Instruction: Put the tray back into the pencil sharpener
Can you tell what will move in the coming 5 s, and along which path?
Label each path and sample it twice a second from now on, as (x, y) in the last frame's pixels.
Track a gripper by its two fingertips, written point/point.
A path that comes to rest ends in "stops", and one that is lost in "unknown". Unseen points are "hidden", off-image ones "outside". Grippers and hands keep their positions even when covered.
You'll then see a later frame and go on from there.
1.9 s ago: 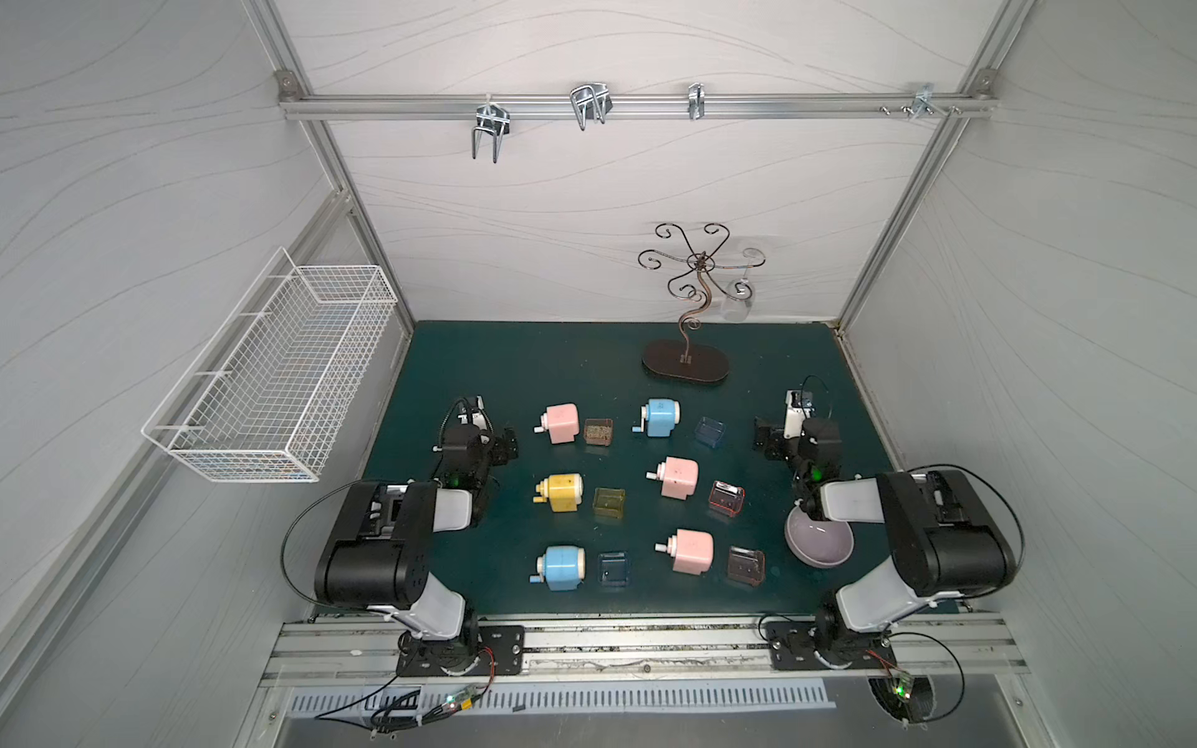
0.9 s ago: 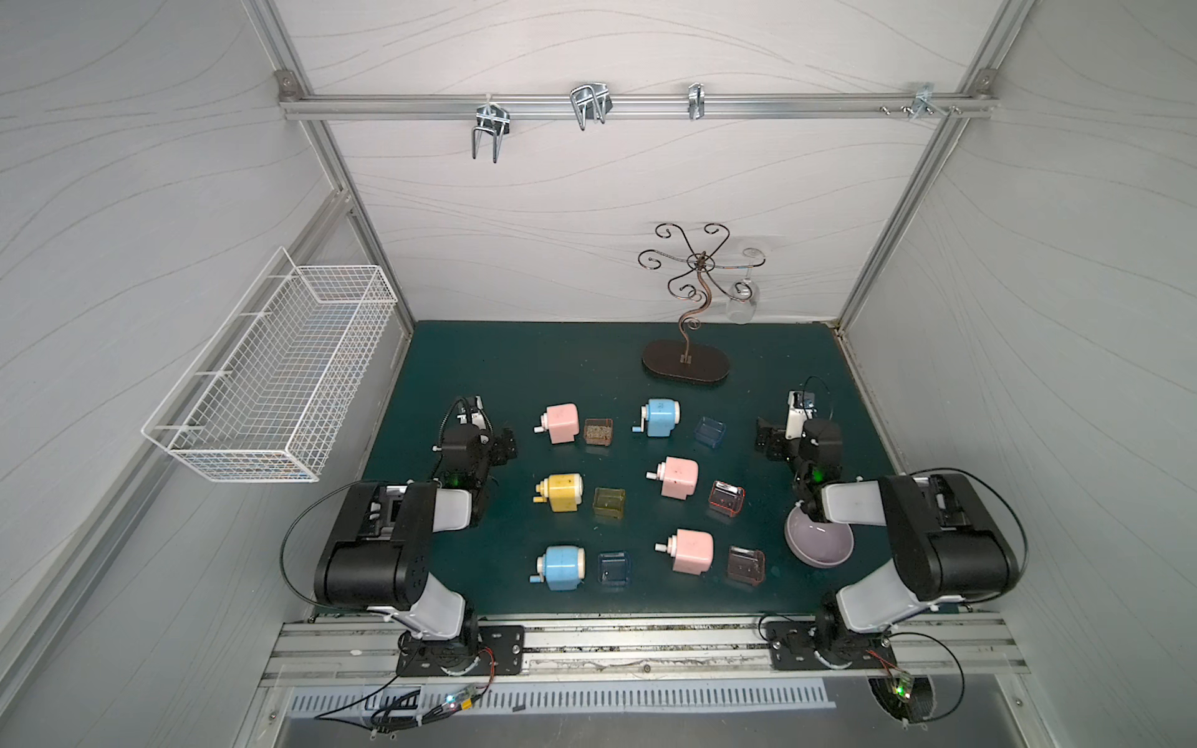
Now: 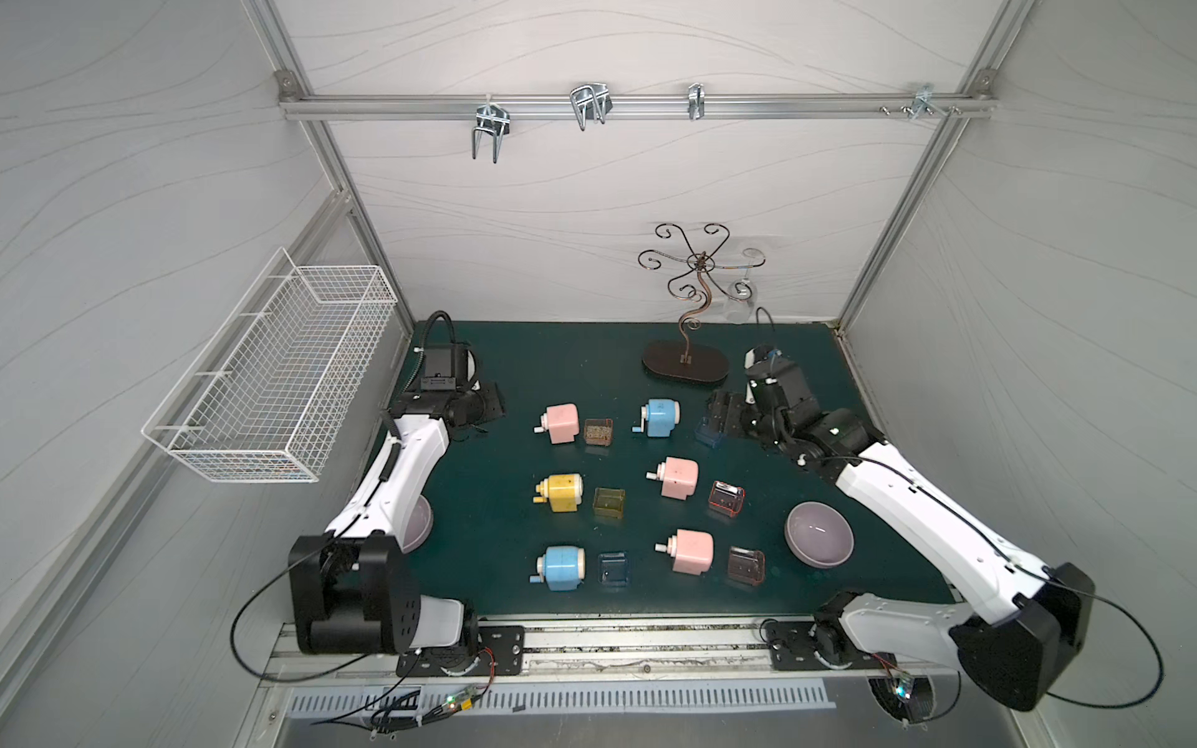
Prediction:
left gripper: (503, 413)/(499, 393) (520, 424)/(531, 406) (531, 423)/(543, 404) (538, 423)/(550, 406) (541, 421)/(552, 408) stops
right gripper: (707, 423)/(713, 396) (653, 441)/(658, 413) (623, 431)/(629, 405) (603, 424)/(607, 401) (594, 423)/(598, 402) (591, 424)/(595, 405) (595, 426)/(598, 409) (597, 428)/(598, 412) (598, 429)/(598, 417) (598, 428)/(598, 419) (598, 417)/(598, 408)

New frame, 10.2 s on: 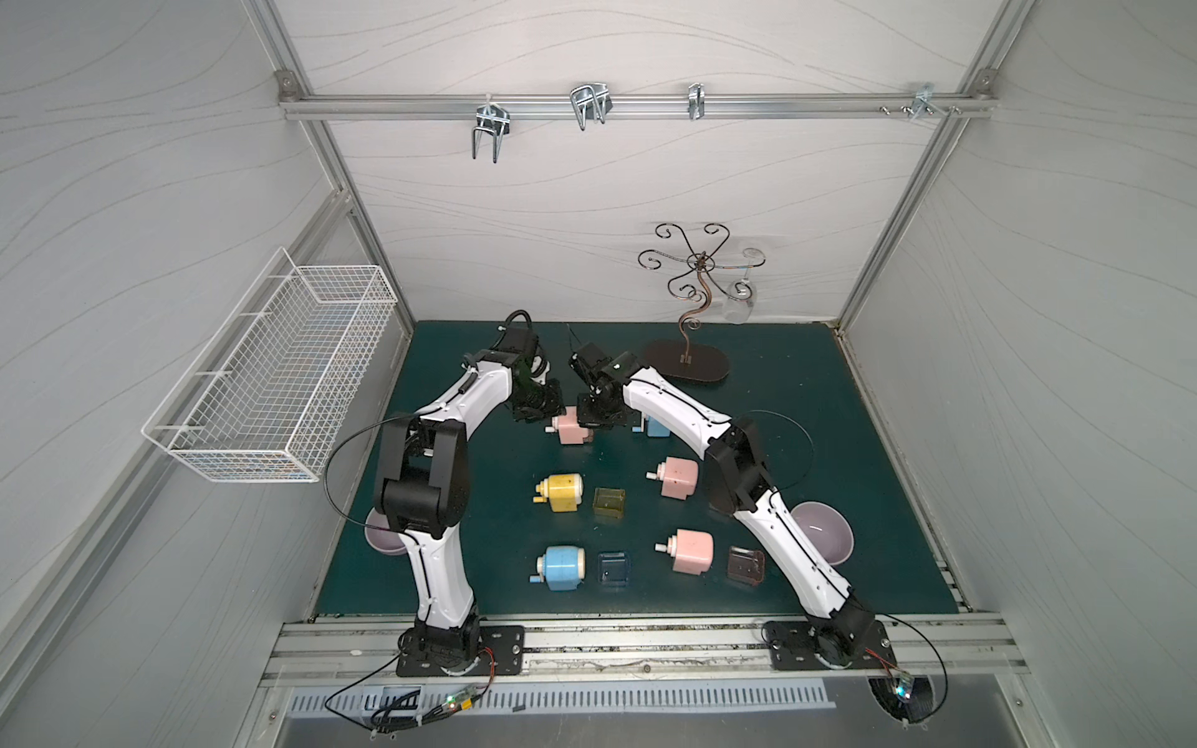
left gripper: (554, 419)/(565, 410) (554, 419)/(565, 410) (554, 419)/(565, 410) (554, 419)/(565, 410) (554, 419)/(565, 410) (554, 419)/(565, 410) (554, 419)/(565, 410) (556, 420)/(567, 410) (552, 429)/(561, 416) (539, 453)/(544, 434) (541, 481)/(548, 466)
right gripper: (584, 424)/(584, 415) (582, 412)/(582, 399) (597, 410)/(597, 398) (593, 416)/(593, 407) (589, 419)/(589, 411) (588, 418)/(588, 410) (589, 417)/(589, 410) (592, 417)/(592, 408) (594, 430)/(594, 417) (610, 470)/(610, 452) (617, 490)/(617, 469)

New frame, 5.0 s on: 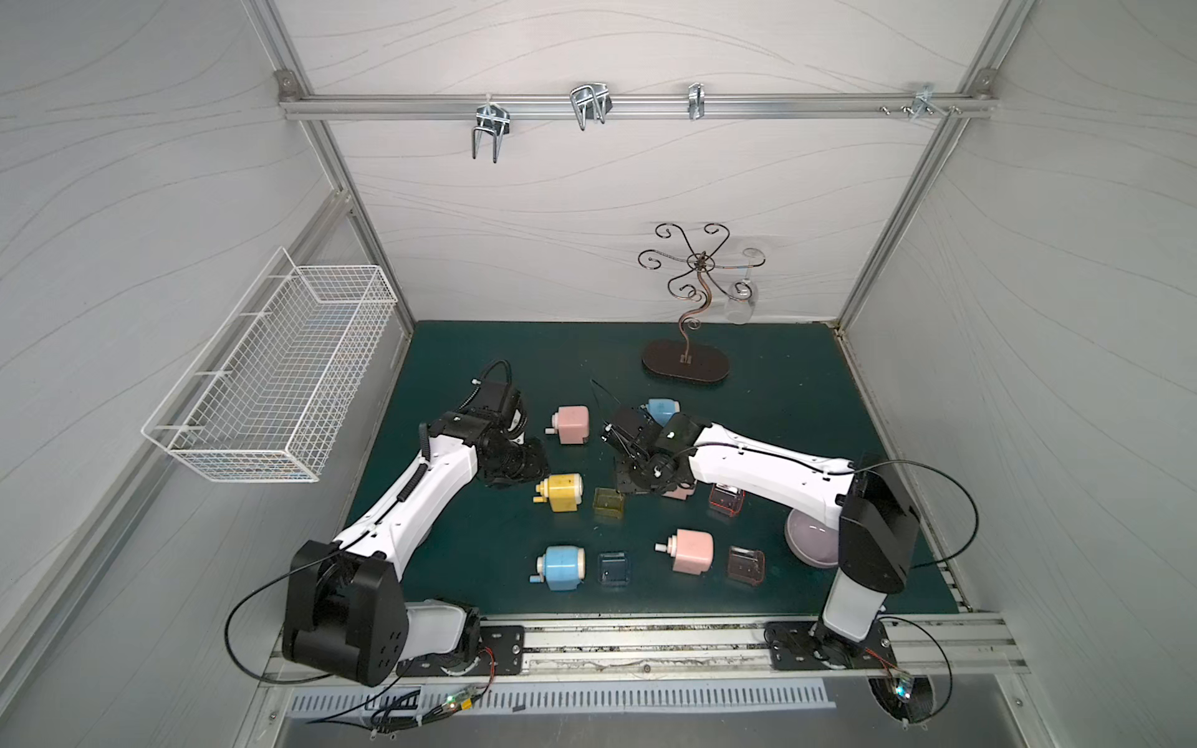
right gripper: (617, 490)/(617, 469) (617, 496)/(617, 475) (613, 497)/(613, 477) (613, 499)/(613, 480) (611, 500)/(611, 485) (609, 501)/(610, 489) (608, 501)/(610, 493) (606, 490)/(608, 482) (606, 489)/(608, 482) (600, 495)/(601, 487) (596, 499)/(598, 491)

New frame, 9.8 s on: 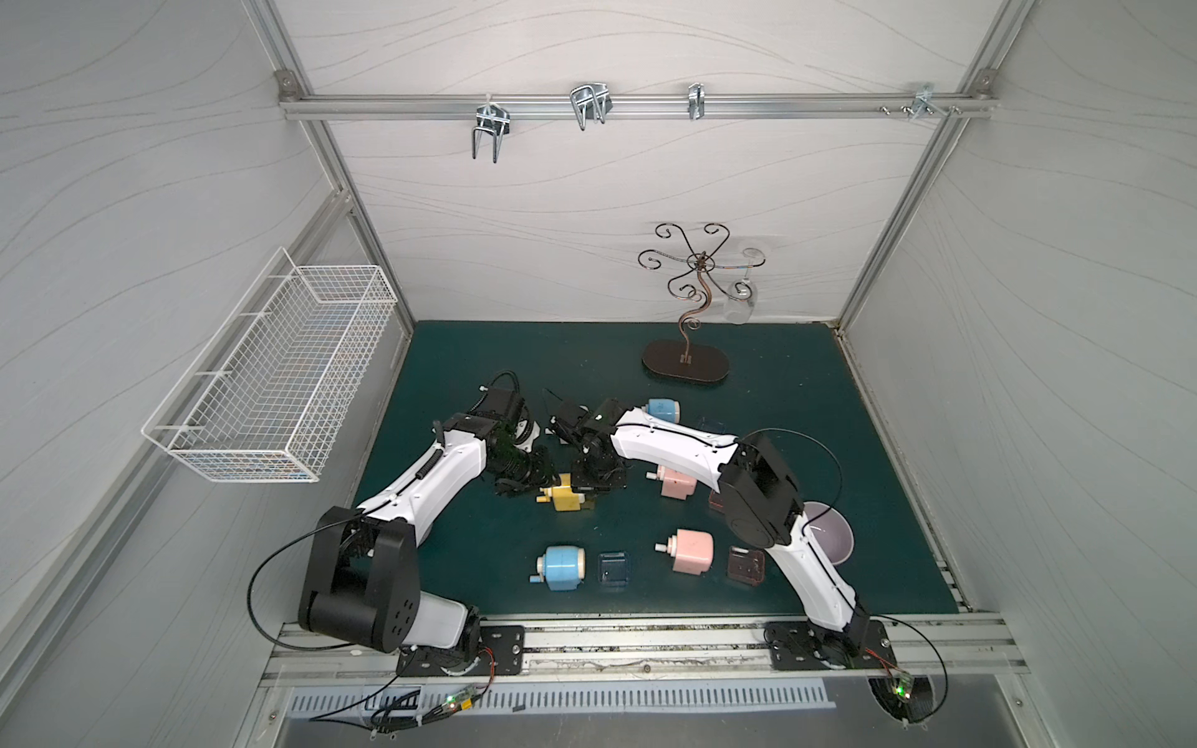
right gripper: (580, 492)/(582, 484) (580, 490)/(582, 481) (580, 488)/(582, 478) (581, 482)/(583, 471) (604, 477)/(606, 467) (611, 482)/(612, 473) (604, 490)/(604, 483) (598, 491)/(598, 484) (593, 490)/(593, 482) stops

